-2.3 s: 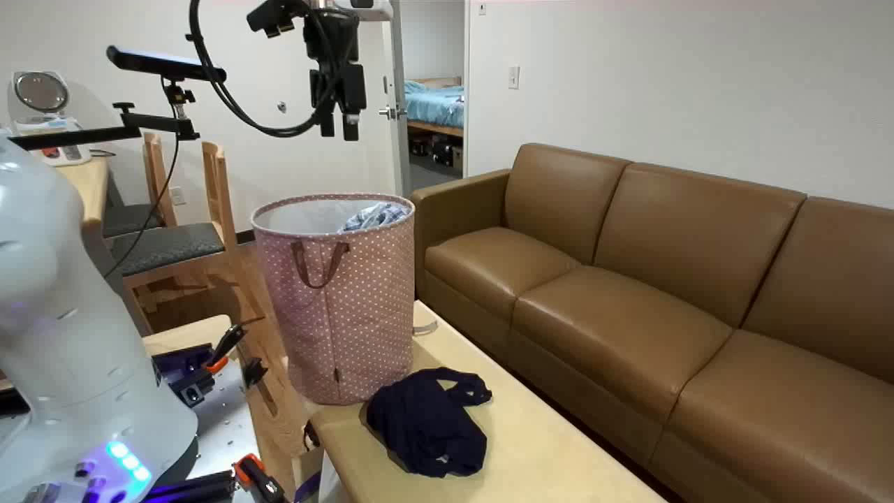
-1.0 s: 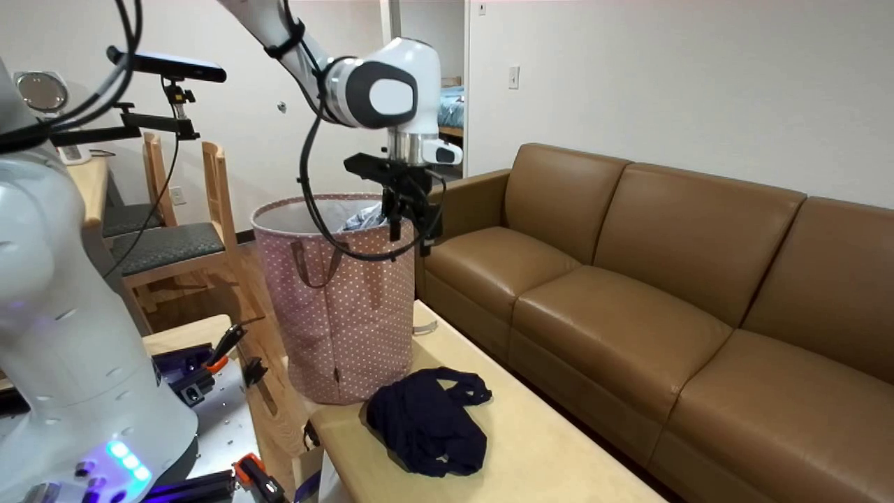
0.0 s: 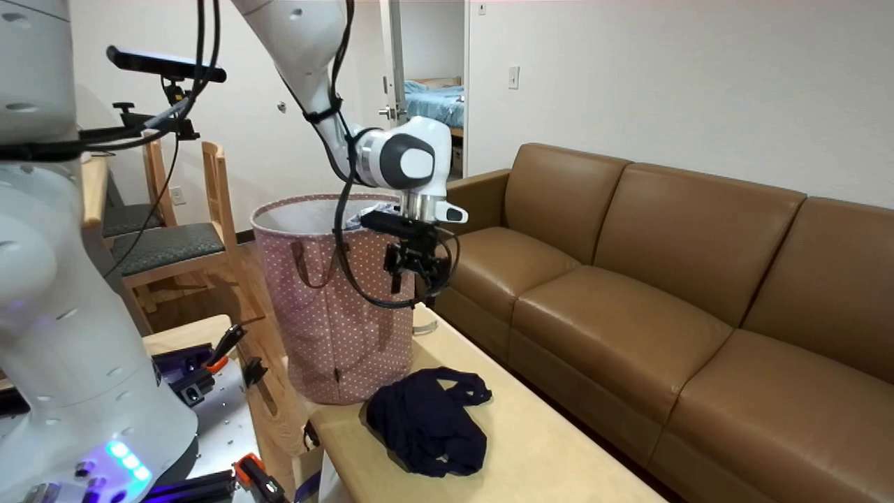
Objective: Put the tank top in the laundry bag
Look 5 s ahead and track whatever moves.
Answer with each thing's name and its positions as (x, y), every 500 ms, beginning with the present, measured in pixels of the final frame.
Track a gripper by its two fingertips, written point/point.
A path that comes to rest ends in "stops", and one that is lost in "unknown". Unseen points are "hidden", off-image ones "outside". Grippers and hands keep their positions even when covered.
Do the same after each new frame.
dark navy tank top: (427, 421) (427, 421) (427, 421) (427, 421) (427, 421) (427, 421) (431, 421) (441, 421) (450, 415) (457, 400) (464, 386)
gripper: (429, 306)/(398, 294) (431, 342)/(398, 329) (441, 363)/(403, 357) (455, 380)/(418, 383) (456, 378)/(420, 383) (441, 395)/(407, 396) (448, 411)/(416, 413) (450, 412)/(434, 414) (456, 405)/(450, 405) (463, 375)/(458, 375) (461, 367)/(456, 368)

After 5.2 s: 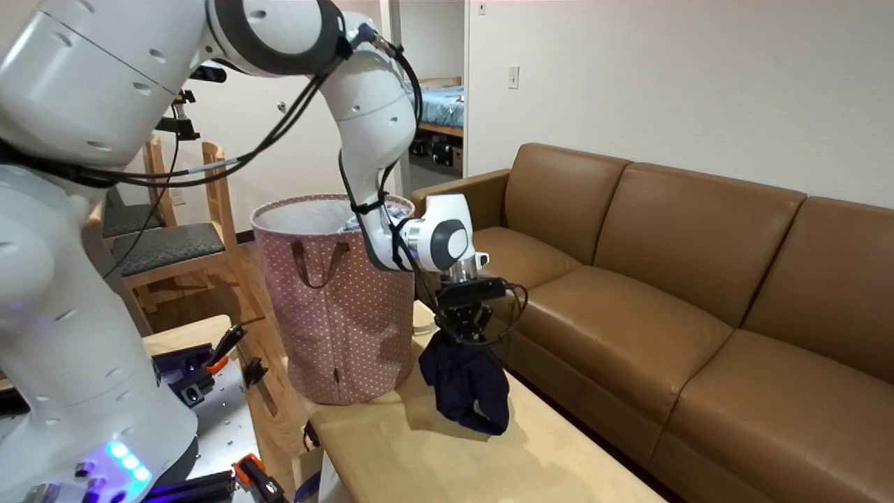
dark navy tank top: (467, 380) (465, 343) (466, 289) (466, 230) (443, 209) (405, 182) (376, 194) (373, 216) (371, 224) (365, 229) (365, 227)
gripper: (472, 350)/(466, 351) (469, 290)/(463, 292) (471, 275)/(465, 278) (455, 181)/(451, 186) (447, 176)/(443, 181) (397, 143)/(393, 147) (368, 159)/(363, 163) (370, 197)/(366, 201) (372, 205)/(368, 208) (360, 215)/(356, 218) (372, 203)/(358, 210)

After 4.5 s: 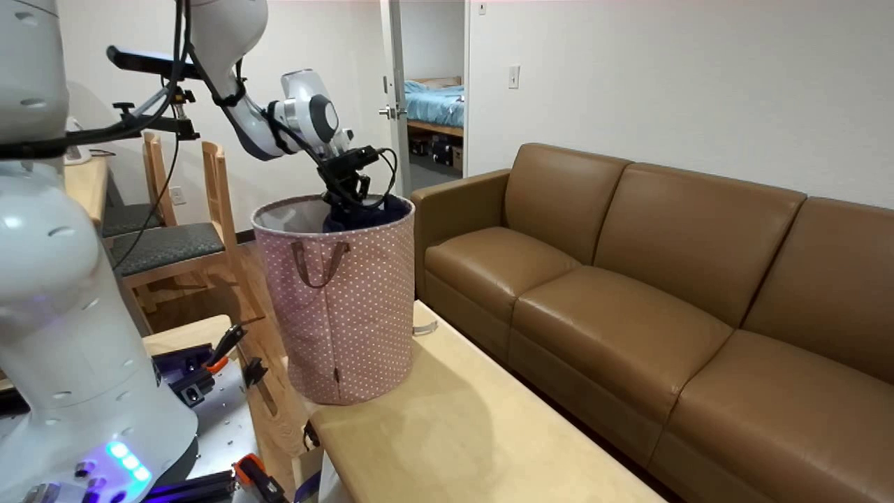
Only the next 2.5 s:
gripper: (360, 216)/(356, 218) (373, 201)/(358, 208) (388, 172)/(360, 188) (412, 162)/(381, 184) (417, 197)/(384, 217) (410, 240)/(380, 243)

